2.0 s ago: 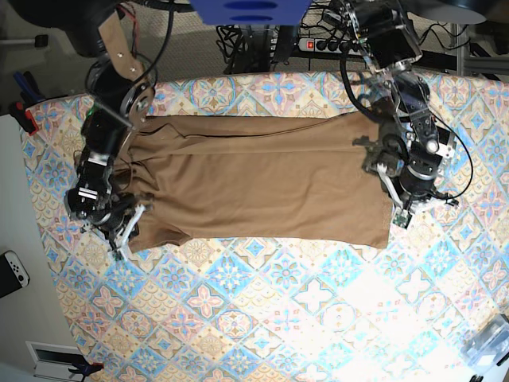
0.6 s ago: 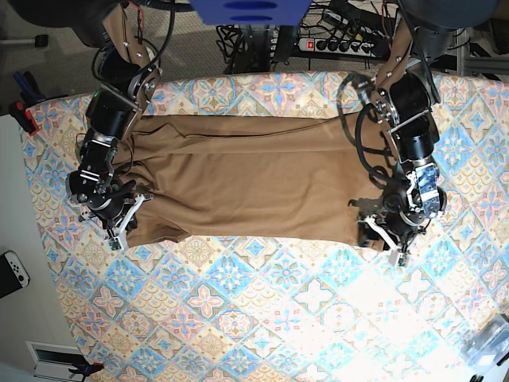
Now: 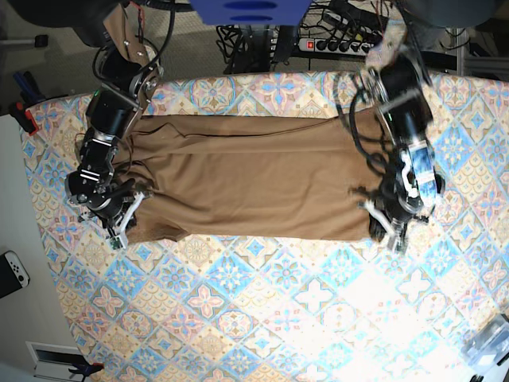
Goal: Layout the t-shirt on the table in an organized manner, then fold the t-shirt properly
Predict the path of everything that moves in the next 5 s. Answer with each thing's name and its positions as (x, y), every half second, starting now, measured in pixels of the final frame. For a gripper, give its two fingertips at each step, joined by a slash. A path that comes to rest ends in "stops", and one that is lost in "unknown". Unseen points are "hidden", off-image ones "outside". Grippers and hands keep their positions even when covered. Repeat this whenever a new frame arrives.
brown t-shirt: (253, 177) (251, 173) (251, 166) (251, 157) (251, 153) (251, 150) (249, 146) stops
robot's left gripper: (376, 233)/(376, 233) (394, 225)/(394, 225) (396, 198)/(396, 198) (398, 172)/(397, 172) (404, 158)/(404, 158) (404, 151)/(403, 151) (396, 130)/(395, 130) (419, 135)/(388, 126) (442, 139)/(412, 139) (408, 144)/(380, 143) (382, 141)/(380, 141)
robot's right gripper: (124, 210)/(123, 210) (124, 227)/(123, 227) (116, 213)/(115, 213) (105, 195)/(104, 195) (113, 163)/(112, 163) (97, 163)/(96, 163) (105, 149)/(104, 149) (118, 143)/(93, 146) (122, 140)/(96, 143) stops

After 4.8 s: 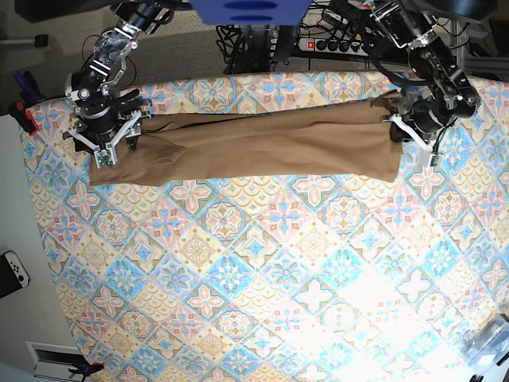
brown t-shirt: (251, 145) (254, 143) (245, 146) (229, 146) (216, 146) (212, 146) (212, 146) (212, 146) (214, 143) stops
robot's left gripper: (387, 141)/(383, 140) (409, 141)/(407, 141) (412, 172)/(409, 172) (318, 175)/(315, 174) (246, 159)/(243, 157) (240, 170)/(225, 156) (272, 192)/(253, 177) (286, 175)/(286, 175) (247, 161)/(247, 161) (225, 154)/(225, 154) (305, 164)/(305, 164)
robot's right gripper: (122, 140)/(96, 143) (123, 140)/(97, 144) (123, 142)/(97, 145) (124, 142)/(98, 145) (130, 141)/(104, 145) (130, 141)/(104, 145) (130, 141)/(104, 145) (130, 141)/(104, 145) (130, 141)/(104, 145) (129, 141)/(104, 145) (135, 158)/(107, 160)

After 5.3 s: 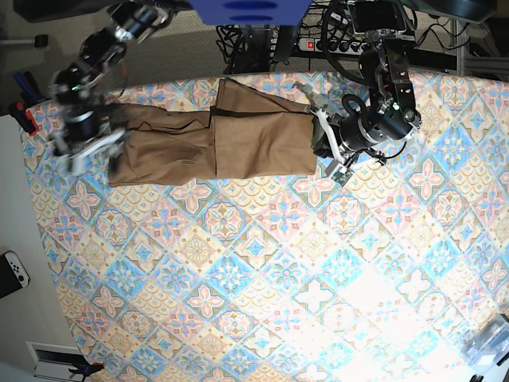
brown t-shirt: (216, 141) (216, 141) (216, 141) (216, 141) (216, 141) (217, 140) (217, 140) (222, 141) (230, 152) (238, 171) (251, 180)
robot's left gripper: (311, 159)/(311, 159) (312, 160)/(312, 160) (312, 158)/(312, 158) (311, 158)/(311, 158) (310, 155)/(310, 155) (310, 155)/(310, 155) (310, 155)/(310, 155) (311, 155)/(311, 155) (318, 148)/(318, 148) stops
robot's right gripper: (113, 164)/(84, 161) (116, 139)/(91, 131) (112, 150)/(88, 142) (95, 160)/(73, 149) (101, 164)/(81, 153) (129, 140)/(109, 131) (170, 147)/(150, 144) (165, 136)/(163, 136) (176, 178)/(175, 178) (174, 198)/(172, 199) (217, 221)/(215, 222)

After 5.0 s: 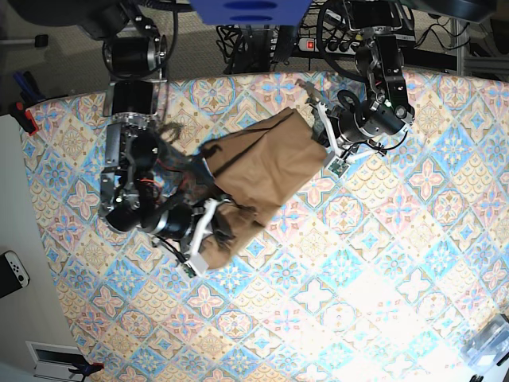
brown t-shirt: (251, 180) (261, 170) (270, 162) (271, 161) (274, 158) stops
robot's left gripper: (318, 148)/(318, 148) (314, 139)/(314, 139) (314, 139)/(314, 139) (342, 146)/(335, 142) (411, 147)/(402, 146) (409, 147)/(400, 146) (407, 148)/(398, 146) (364, 163)/(363, 163) (331, 175)/(331, 174) (326, 157)/(326, 156) (323, 167)/(323, 166)
robot's right gripper: (217, 221)/(215, 222) (265, 184)/(263, 185) (266, 187)/(264, 188) (302, 134)/(284, 146) (297, 135)/(281, 147) (311, 121)/(304, 137) (319, 169)/(305, 183) (267, 188)/(267, 188) (261, 161)/(261, 161) (260, 151)/(260, 151) (196, 192)/(196, 192)

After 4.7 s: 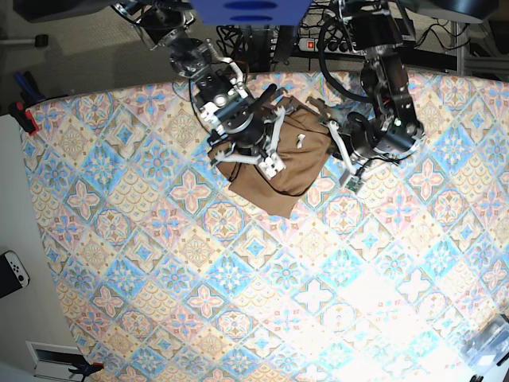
brown t-shirt: (274, 155) (277, 159) (289, 162) (295, 162) (293, 161) (290, 160) (287, 160) (280, 166) (269, 169) stops
robot's left gripper: (333, 161)/(333, 161) (278, 137)/(277, 136) (290, 119)/(290, 119) (342, 151)/(342, 150) (348, 198)/(348, 198) (326, 215)/(326, 215) (346, 152)/(346, 152) (320, 198)/(320, 198) (288, 209)/(288, 209) (339, 196)/(339, 196) (358, 159)/(358, 158)
robot's right gripper: (257, 156)/(257, 156) (181, 194)/(181, 194) (179, 194)/(179, 194) (181, 194)/(181, 194) (181, 193)/(181, 193) (180, 193)/(180, 193) (181, 194)/(181, 194) (179, 193)/(179, 193) (179, 192)/(179, 192) (169, 184)/(169, 184) (141, 145)/(141, 145)

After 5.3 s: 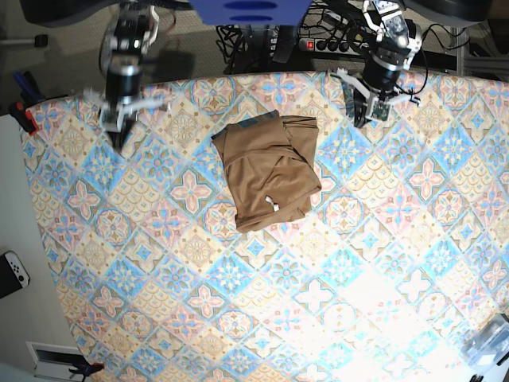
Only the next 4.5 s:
robot's left gripper: (355, 130)/(355, 130) (349, 83)/(349, 83) (344, 77)/(344, 77) (335, 29)/(335, 29) (345, 26)/(344, 26) (345, 35)/(345, 35) (334, 29)/(334, 29) (350, 35)/(350, 35) (334, 24)/(334, 24) (337, 31)/(337, 31)
robot's right gripper: (119, 140)/(119, 140) (121, 91)/(121, 91) (135, 43)/(135, 43) (140, 23)/(140, 23) (160, 37)/(160, 37) (166, 26)/(166, 26) (178, 5)/(178, 5) (164, 20)/(164, 20) (160, 27)/(160, 27) (170, 27)/(170, 27)

